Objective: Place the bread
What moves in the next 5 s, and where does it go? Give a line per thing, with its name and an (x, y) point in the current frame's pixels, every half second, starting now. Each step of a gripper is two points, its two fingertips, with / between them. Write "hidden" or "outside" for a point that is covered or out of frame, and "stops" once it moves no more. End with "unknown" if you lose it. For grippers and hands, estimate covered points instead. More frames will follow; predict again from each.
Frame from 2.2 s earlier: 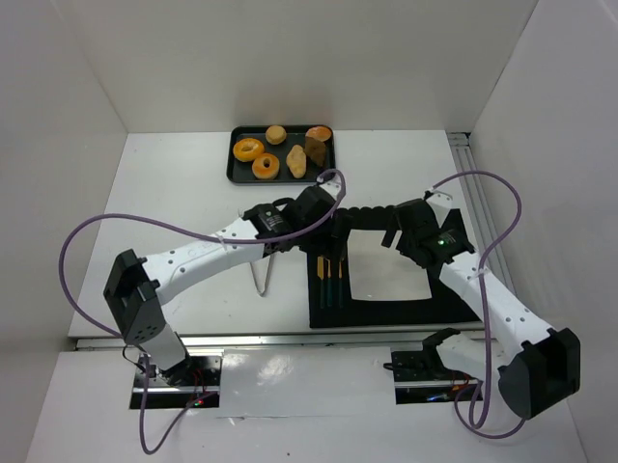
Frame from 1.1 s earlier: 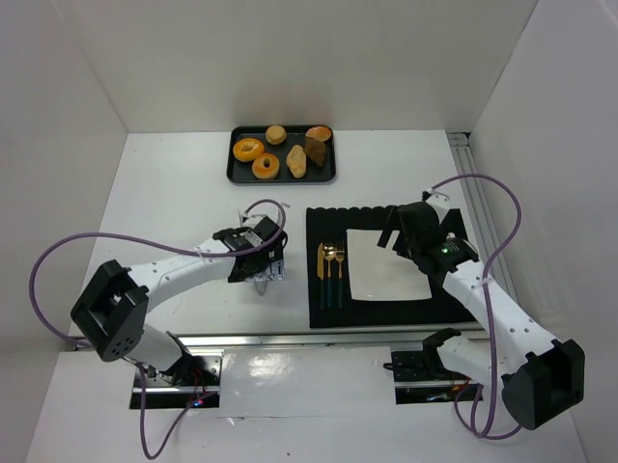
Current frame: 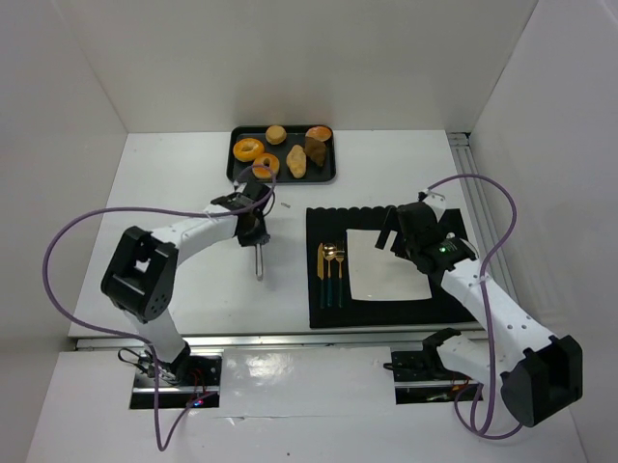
metal tongs: (258, 234) (266, 194) (282, 174) (283, 167) (282, 170) (282, 168) (318, 202) (364, 260) (359, 244) (321, 202) (293, 173)
oblong golden bread: (296, 161) (296, 161) (296, 161) (296, 161) (296, 160) (303, 151) (350, 185) (398, 257) stops
robot's left gripper: (252, 242)/(262, 240) (254, 201)/(264, 199) (276, 180)/(291, 176) (271, 173)/(289, 165) (272, 179)/(288, 170) (273, 165)/(279, 162) (334, 221)/(340, 222) (355, 261)/(367, 265) (351, 253)/(367, 259) (304, 197)/(319, 197) (280, 177)/(293, 172)
robot's right gripper: (382, 238)/(415, 249) (383, 238)/(415, 249) (394, 221)/(427, 234) (398, 222)/(432, 236) (396, 224)/(430, 237) (396, 224)/(430, 237) (410, 217)/(444, 234) (428, 211)/(461, 232) (423, 212)/(456, 232) (420, 212)/(453, 232) (413, 212)/(447, 230)

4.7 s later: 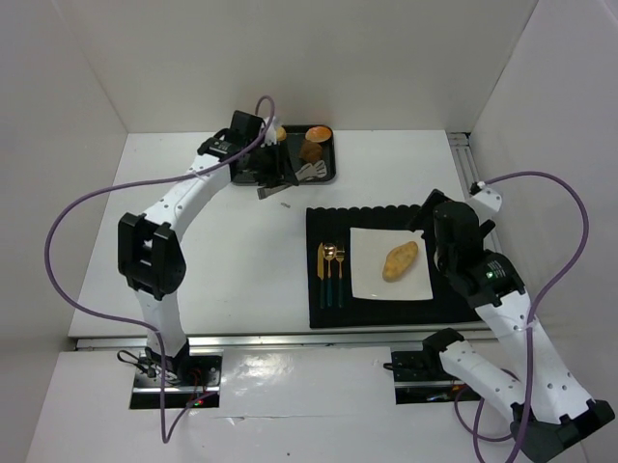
metal tongs: (294, 180) (293, 166) (294, 171) (304, 170) (301, 172) (299, 174) (312, 226) (324, 270) (324, 263) (305, 239) (260, 245)
dark brown croissant: (311, 154) (311, 154) (311, 154) (314, 151) (317, 150) (326, 146) (351, 203) (366, 252) stops
robot's left gripper: (284, 185)/(298, 183) (280, 173)/(296, 168) (282, 178)/(298, 173) (291, 177)/(308, 172) (296, 176)/(304, 173) (286, 163)/(294, 160) (319, 245)/(327, 248) (316, 268)/(328, 273) (311, 260)/(329, 267) (299, 237)/(314, 242) (248, 239)/(262, 239)

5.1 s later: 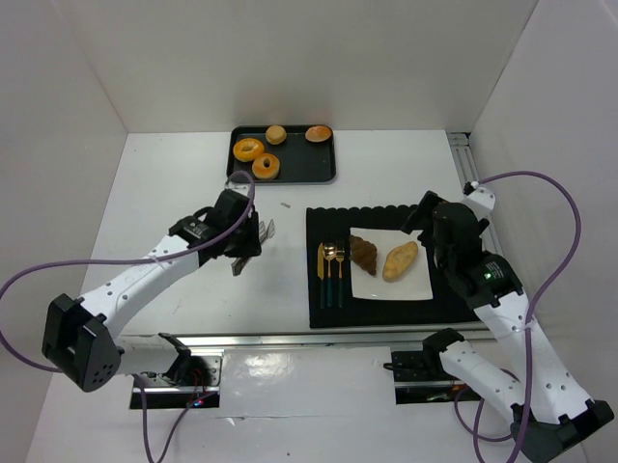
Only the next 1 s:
metal tongs: (254, 247) (263, 251) (269, 249)
robot's left gripper: (245, 249)/(260, 248) (250, 261)/(274, 259) (247, 214)/(279, 209)
robot's right gripper: (411, 214)/(445, 231) (409, 215)/(442, 231) (397, 221)/(431, 235)

